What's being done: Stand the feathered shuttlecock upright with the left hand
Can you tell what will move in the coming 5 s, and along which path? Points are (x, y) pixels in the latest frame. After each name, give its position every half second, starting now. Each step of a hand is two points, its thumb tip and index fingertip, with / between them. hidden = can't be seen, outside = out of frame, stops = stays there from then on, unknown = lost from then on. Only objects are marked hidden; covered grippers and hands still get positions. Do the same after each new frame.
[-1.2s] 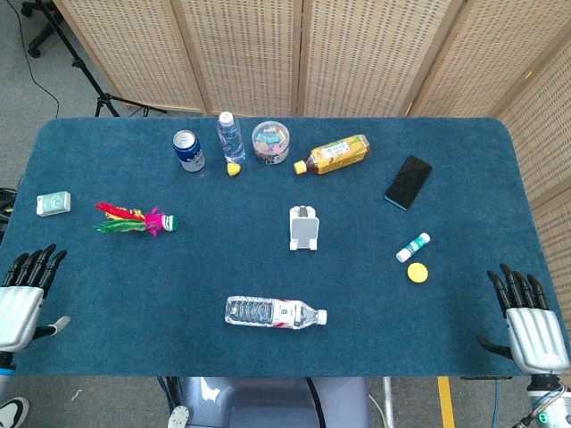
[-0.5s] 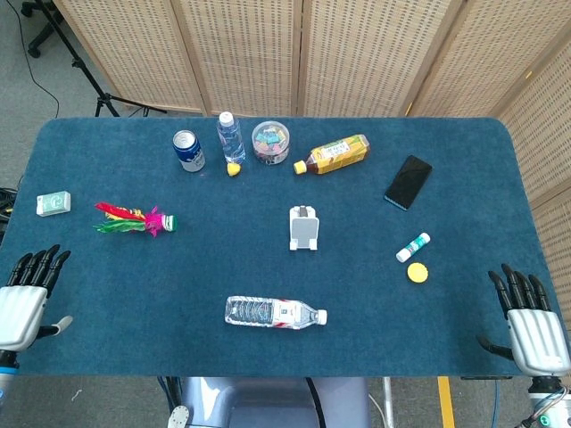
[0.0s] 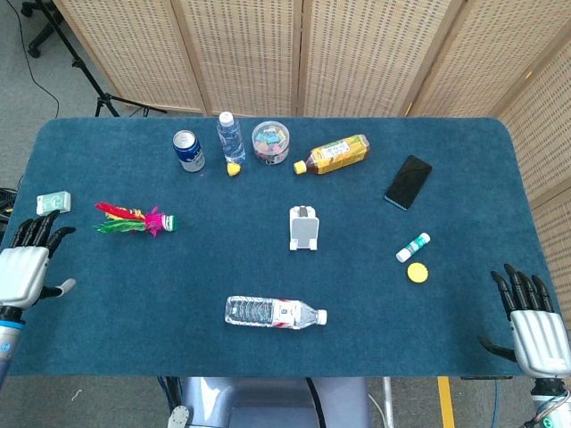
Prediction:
colorful feathered shuttlecock: (137, 219) (137, 219) (137, 219) (137, 219) (137, 219) (137, 219) (137, 221) (138, 221) (141, 219) (143, 215) (137, 202)
left robot hand: (73, 282)/(75, 229) (70, 229)/(70, 194) (78, 216)/(80, 191) (87, 214)/(90, 195) (94, 214)/(97, 197) (99, 214)/(103, 200) (101, 216)/(105, 205) (99, 213)/(103, 205) (103, 203)/(109, 200) (111, 192)/(118, 193) (121, 187)/(128, 190)

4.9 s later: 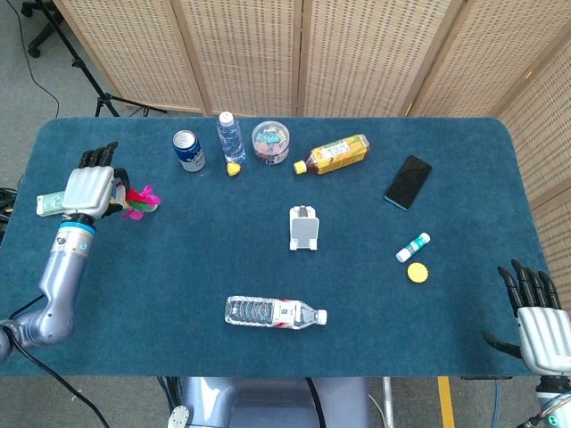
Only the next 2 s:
colorful feathered shuttlecock: (136, 202) (140, 206) (143, 193) (148, 190) (148, 190)
left robot hand: (120, 186)/(128, 189) (122, 191)/(128, 193) (118, 184)/(117, 144) (103, 220)/(95, 162) (87, 279)/(80, 213)

